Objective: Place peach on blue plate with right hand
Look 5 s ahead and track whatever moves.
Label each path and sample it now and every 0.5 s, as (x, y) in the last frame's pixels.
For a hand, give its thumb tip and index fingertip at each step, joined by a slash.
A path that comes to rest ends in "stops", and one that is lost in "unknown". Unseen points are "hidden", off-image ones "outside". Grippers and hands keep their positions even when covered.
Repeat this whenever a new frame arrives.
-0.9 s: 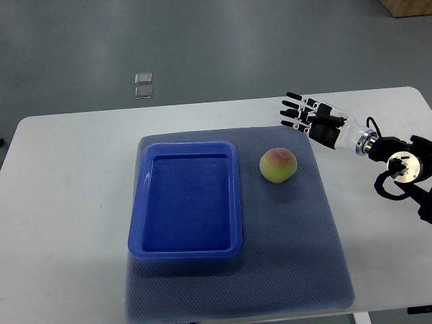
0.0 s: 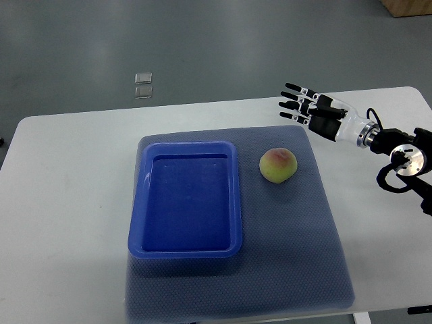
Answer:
yellow-red peach: (278, 165) (278, 165) (278, 165) (278, 165) (278, 165) (278, 165) (272, 164) (244, 157) (215, 149) (184, 181) (183, 190)
black and white robot hand: (307, 100)/(286, 85) (321, 99)/(295, 82) (301, 134)/(290, 94) (297, 153)/(275, 115) (292, 172)/(260, 137) (289, 180)/(256, 147) (280, 181)/(249, 152) (252, 174)/(220, 147) (223, 167)/(192, 141) (194, 197)/(159, 174) (195, 208)/(155, 181)

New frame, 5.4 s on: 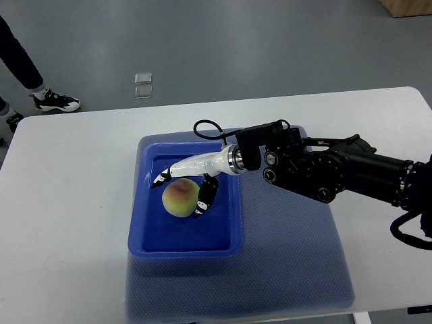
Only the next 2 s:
black and white robot hand: (195, 217)/(152, 187) (231, 152)/(201, 127) (265, 102)/(245, 81) (285, 106)/(266, 89) (286, 105)/(269, 88)

